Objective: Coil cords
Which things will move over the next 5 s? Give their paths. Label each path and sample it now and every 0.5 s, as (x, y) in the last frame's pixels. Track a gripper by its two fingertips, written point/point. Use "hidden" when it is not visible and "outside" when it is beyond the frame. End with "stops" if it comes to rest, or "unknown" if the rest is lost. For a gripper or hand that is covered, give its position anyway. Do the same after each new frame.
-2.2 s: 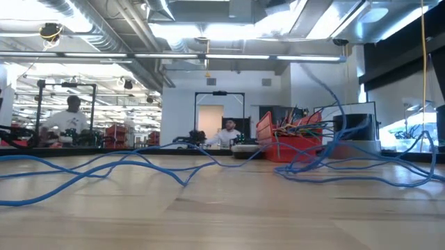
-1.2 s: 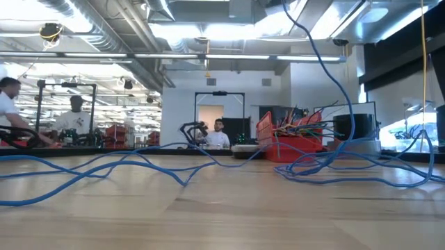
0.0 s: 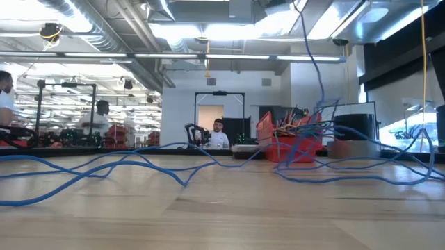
blue cord: (257, 156) (257, 156) (257, 156) (254, 157) (251, 157) (248, 156) (243, 153) (245, 152) (246, 152) (243, 144) (244, 142)
black spool: hidden hidden hidden hidden hidden hidden (248, 30) (227, 30) (219, 10) hidden hidden
robot's left gripper: outside (266, 20)/(269, 11) (296, 21)/(302, 12) (303, 11)/(304, 9) (230, 37)/(230, 37) (207, 25)/(207, 25) outside outside (253, 12)/(253, 12) (250, 24)/(250, 23) (248, 27)/(248, 26)
robot's right gripper: outside outside outside outside outside outside (256, 29)/(256, 29) (238, 28)/(239, 28) outside outside outside

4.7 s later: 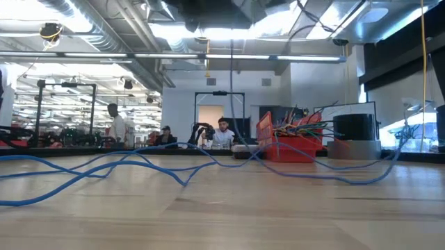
blue cord: (241, 139) (246, 144) (249, 143) (249, 143) (246, 146) (243, 149) (230, 152) (219, 151) (216, 151) stops
robot's left gripper: (249, 26)/(249, 26) (250, 31)/(253, 28) (282, 1)/outside (312, 40)/(318, 48) (306, 54)/(306, 55) (281, 102)/(281, 102) (232, 159)/(232, 159) (210, 180)/(210, 180) (189, 199)/(189, 199) (187, 200)/(187, 201) (191, 185)/(190, 187)

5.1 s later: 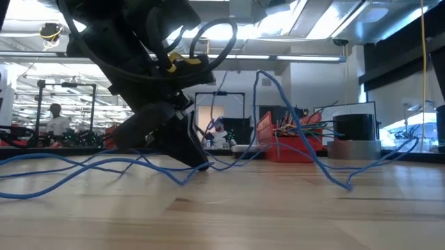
blue cord: (212, 152) (209, 157) (211, 157) (214, 156) (214, 156) (197, 162) (180, 162) (181, 159) (181, 158) (182, 158) (186, 155)
robot's left gripper: (192, 183)/(190, 188) (175, 84)/(171, 85) (171, 78)/(172, 77) (183, 156)/(187, 157) (181, 163)/(184, 164) (158, 165)/(158, 165) (67, 160)/(67, 160) (48, 165)/(47, 165) (50, 147)/(43, 154) (110, 47)/(108, 49) (158, 12)/(158, 13)

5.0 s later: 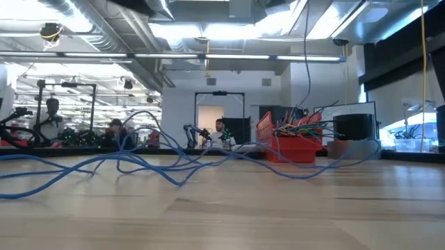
robot's left gripper: (158, 12)/(158, 13) outside (299, 11)/(301, 9) (305, 11)/(307, 9) outside (309, 9)/(310, 7) outside (315, 5)/(317, 2) outside (322, 1)/(322, 0) (321, 17)/(321, 17)

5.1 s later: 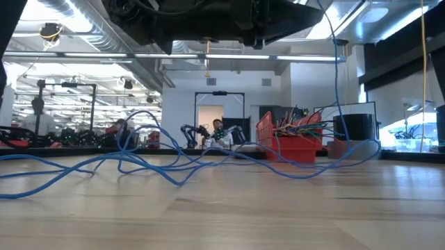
blue cord: (190, 155) (190, 155) (190, 155) (188, 155) (185, 155) stops
black spool: hidden hidden hidden hidden hidden hidden (245, 46) (242, 47) (235, 37) (238, 17) (245, 1)
robot's left gripper: (320, 19)/(321, 18) (320, 38)/(326, 31) (341, 47)/(347, 42) (322, 71)/(322, 71) (234, 63)/(234, 63) (196, 45)/(196, 45) (206, 22)/(206, 22) (224, 1)/(224, 1) (248, 11)/(249, 11) (261, 37)/(261, 36) (261, 39)/(261, 39)
robot's right gripper: outside outside outside outside outside outside (256, 44)/(256, 43) (253, 47)/(254, 47) (244, 35)/(245, 35) (245, 20)/(245, 20) outside

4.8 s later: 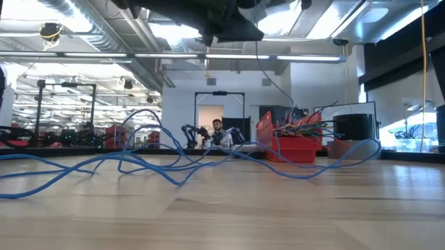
blue cord: (184, 154) (182, 154) (180, 154) (177, 154) (174, 154) (176, 155) stops
black spool: (245, 1) hidden hidden hidden (263, 28) (238, 51) (219, 58) (219, 48) (225, 40) (224, 19) (224, 1)
robot's left gripper: (260, 41)/(260, 41) (261, 39)/(261, 39) (260, 44)/(260, 44) (224, 46)/(224, 46) (185, 30)/(185, 30) outside (225, 15)/(225, 15) (239, 27)/(239, 27) (190, 31)/(190, 31) (207, 6)/(208, 6) (222, 44)/(222, 44)
robot's right gripper: outside outside outside outside (266, 27)/(266, 27) (244, 60)/(245, 59) (226, 50)/(227, 50) (231, 43)/(232, 43) (232, 43)/(232, 43) (236, 38)/(236, 38) outside

